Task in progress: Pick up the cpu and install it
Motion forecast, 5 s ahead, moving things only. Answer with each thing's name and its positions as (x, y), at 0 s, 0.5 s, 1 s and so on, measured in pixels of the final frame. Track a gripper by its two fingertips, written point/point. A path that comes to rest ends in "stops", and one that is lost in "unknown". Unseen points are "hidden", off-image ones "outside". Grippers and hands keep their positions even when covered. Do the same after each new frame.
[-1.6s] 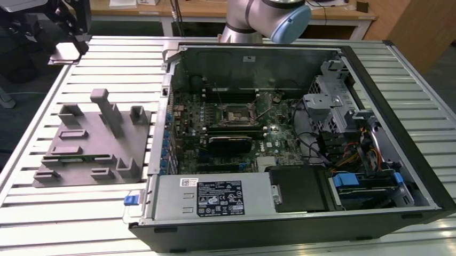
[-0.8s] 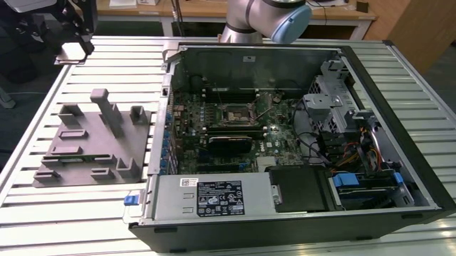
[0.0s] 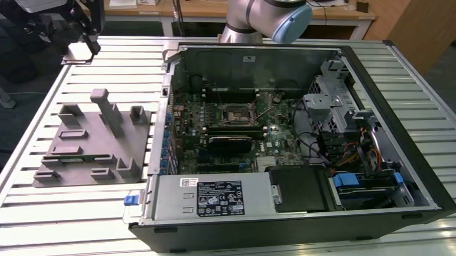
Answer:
silver square CPU chip: (78, 53) (81, 53) (85, 53) (91, 53) (95, 53) (99, 54) (103, 55) (108, 55) (114, 55) (120, 55) (125, 55)
gripper: (98, 60)/(72, 60) (102, 60)/(75, 60) (105, 60)/(78, 60) (109, 60)/(83, 60) (114, 60)/(87, 60) (118, 61)/(92, 61) (121, 62)/(95, 62) (126, 62)/(99, 62) (131, 62)/(105, 62) (138, 62)/(112, 62) (143, 61)/(117, 62)

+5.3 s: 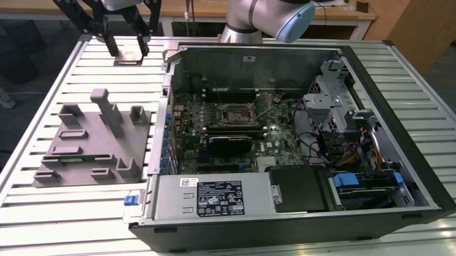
silver square CPU chip: (129, 55) (135, 55) (142, 55) (148, 55) (154, 55) (165, 55) (177, 55) (189, 55) (201, 55) (212, 55) (221, 55)
gripper: (146, 61)/(120, 61) (151, 61)/(126, 61) (157, 61)/(131, 61) (163, 61)/(137, 61) (169, 60)/(144, 60) (178, 60)/(153, 60) (189, 61)/(164, 61) (202, 61)/(177, 61) (214, 62)/(190, 62) (227, 62)/(203, 62) (236, 62)/(212, 62)

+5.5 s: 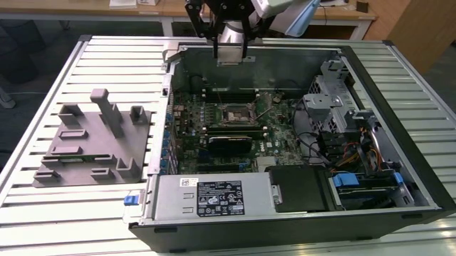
gripper: (241, 62)/(218, 62) (243, 62)/(220, 62) (243, 62)/(220, 62) (244, 63)/(221, 62) (245, 64)/(221, 61) (245, 65)/(222, 61) (245, 66)/(223, 61) (246, 67)/(224, 62) stops

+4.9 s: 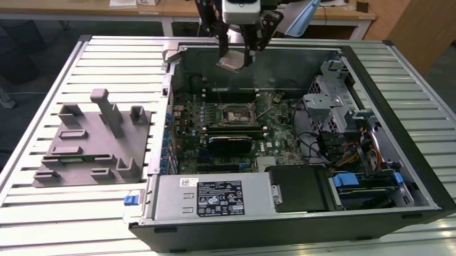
silver square CPU chip: (232, 61) (232, 62) (232, 63) (232, 65) (232, 67) (232, 68) (232, 70) (232, 71) (232, 73) stops
gripper: (246, 70)/(226, 62) (246, 71)/(227, 62) (246, 73)/(228, 63) (245, 76)/(229, 65) (245, 78)/(230, 66) (244, 80)/(231, 68) (243, 82)/(232, 69) (242, 84)/(233, 71) (241, 86)/(234, 72) (240, 88)/(234, 74) (240, 90)/(235, 75)

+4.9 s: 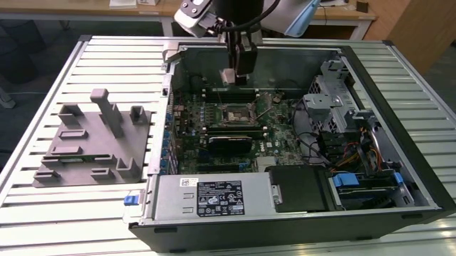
silver square CPU chip: (232, 76) (232, 77) (233, 79) (233, 81) (233, 82) (233, 83) (233, 84) (233, 84) (233, 85) (234, 87) (235, 88)
gripper: (240, 90)/(235, 75) (240, 90)/(235, 76) (240, 92)/(235, 78) (240, 94)/(235, 80) (240, 95)/(235, 81) (239, 96)/(235, 82) (239, 96)/(235, 82) (239, 97)/(235, 83) (239, 97)/(235, 83) (241, 98)/(237, 85) (242, 100)/(238, 86)

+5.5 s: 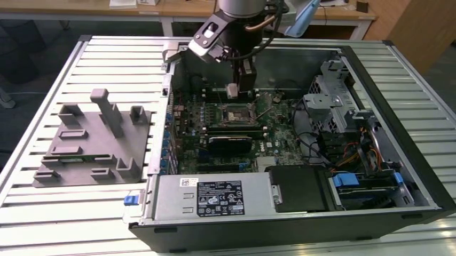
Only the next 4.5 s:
silver square CPU chip: (237, 90) (238, 92) (239, 94) (239, 97) (239, 100) (239, 101) (238, 102) (238, 104) stops
gripper: (242, 102)/(238, 88) (243, 104)/(240, 91) (244, 106)/(241, 93) (244, 109)/(241, 95) (244, 111)/(241, 98) (243, 112)/(240, 99) (243, 113)/(240, 100) (242, 115)/(240, 102) stops

